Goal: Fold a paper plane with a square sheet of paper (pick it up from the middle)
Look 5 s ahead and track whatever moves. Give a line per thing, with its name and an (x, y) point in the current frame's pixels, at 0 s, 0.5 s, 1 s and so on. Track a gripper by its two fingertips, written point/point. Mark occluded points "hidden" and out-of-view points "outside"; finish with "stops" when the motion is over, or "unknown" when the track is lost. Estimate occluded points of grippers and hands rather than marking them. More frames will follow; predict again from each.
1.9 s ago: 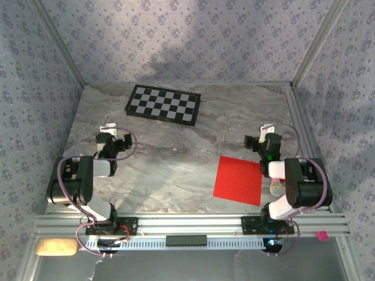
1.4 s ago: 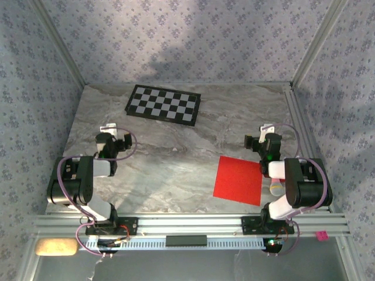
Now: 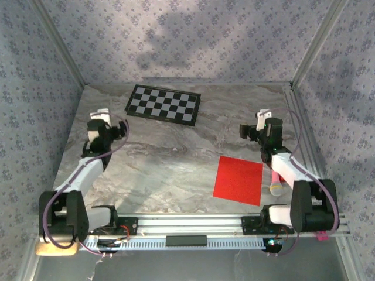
red square paper: (238, 180) (238, 180) (238, 180) (220, 170) (185, 166) (175, 171) (174, 169) stops
robot's left gripper: (101, 125)/(122, 121) (121, 142)/(137, 135) (140, 155)/(157, 152) (134, 150)/(152, 147) (115, 148)/(132, 138) (125, 156)/(140, 147) (136, 168)/(149, 160) (135, 166)/(148, 158) (147, 170)/(160, 166) (166, 164)/(181, 164) (165, 165)/(182, 166)
robot's right gripper: (244, 125)/(265, 124) (232, 146)/(250, 153) (229, 170)/(246, 178) (212, 162)/(227, 170) (178, 157)/(193, 164) (165, 161)/(180, 167) (171, 159)/(186, 164) (175, 156)/(187, 164) (185, 144)/(199, 153) (207, 146)/(224, 155) (208, 150)/(225, 158)

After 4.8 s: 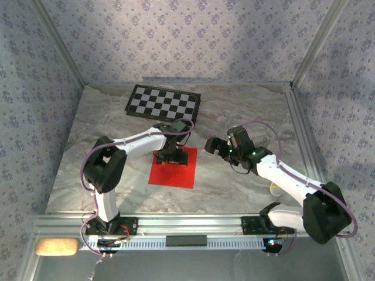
red square paper: (173, 167) (173, 167) (173, 167) (173, 167) (175, 166) (179, 163) (190, 153) (196, 153) (195, 157) (194, 161) (193, 161)
robot's left gripper: (165, 164)/(182, 165) (165, 165)/(183, 166) (165, 165)/(183, 167) (165, 166)/(183, 167) (167, 165)/(181, 166) (175, 163)/(181, 163) (185, 152)/(190, 150) (191, 154)/(195, 151) (190, 157)/(195, 154) (188, 163)/(193, 160) (186, 162)/(195, 160)
robot's right gripper: (208, 146)/(224, 155) (208, 151)/(224, 159) (207, 153)/(224, 161) (207, 154)/(224, 163) (207, 153)/(224, 161) (208, 150)/(225, 158) (215, 142)/(232, 151) (215, 142)/(229, 150) (212, 143)/(225, 151) (210, 145)/(224, 153) (209, 147)/(223, 154)

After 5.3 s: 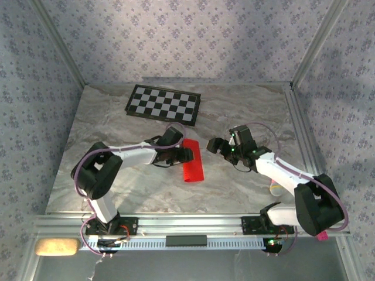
robot's right gripper: (209, 147)/(222, 154) (208, 148)/(222, 155) (208, 148)/(222, 156) (207, 148)/(222, 156) (207, 148)/(221, 156) (206, 148)/(220, 156) (206, 148)/(220, 156) (207, 150)/(217, 156) (203, 156)/(208, 158) stops

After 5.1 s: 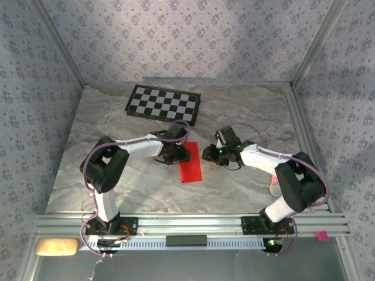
robot's left gripper: (178, 162)/(187, 161) (178, 162)/(188, 161) (178, 163)/(188, 161) (178, 163)/(188, 162) (178, 163)/(188, 162) (178, 163)/(188, 162) (178, 163)/(188, 161) (178, 162)/(189, 160) (179, 153)/(182, 152) (190, 156)/(190, 155) (187, 159)/(188, 159)
robot's right gripper: (204, 157)/(209, 159) (204, 157)/(210, 160) (204, 157)/(210, 160) (204, 157)/(209, 160) (198, 161)/(198, 161) (193, 160)/(194, 160) (194, 161)/(194, 161) stops

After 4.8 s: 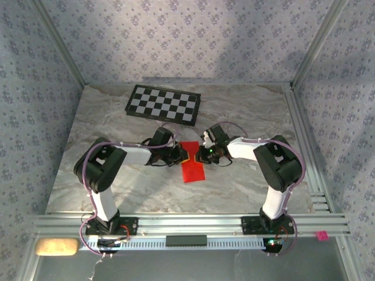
robot's left gripper: (189, 158)/(189, 158) (188, 158)/(188, 158) (186, 161)/(186, 161) (187, 161)/(188, 160) (186, 169)/(187, 169) (186, 167)/(188, 167) (187, 174)/(187, 174) (185, 174)/(186, 174) (187, 178)/(187, 178) (184, 180)/(184, 180) (182, 185)/(182, 185)

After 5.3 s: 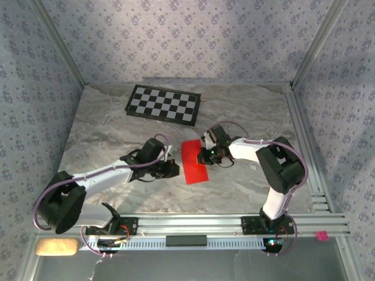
robot's left gripper: (179, 173)/(180, 173) (185, 157)/(186, 156) (188, 159)/(189, 159) (186, 159)/(187, 159) (186, 155)/(187, 155) (186, 154)/(186, 153) (183, 149)/(183, 149) (181, 147)/(181, 147) (178, 145)/(179, 144) (187, 146)/(188, 146) (187, 163)/(188, 162)

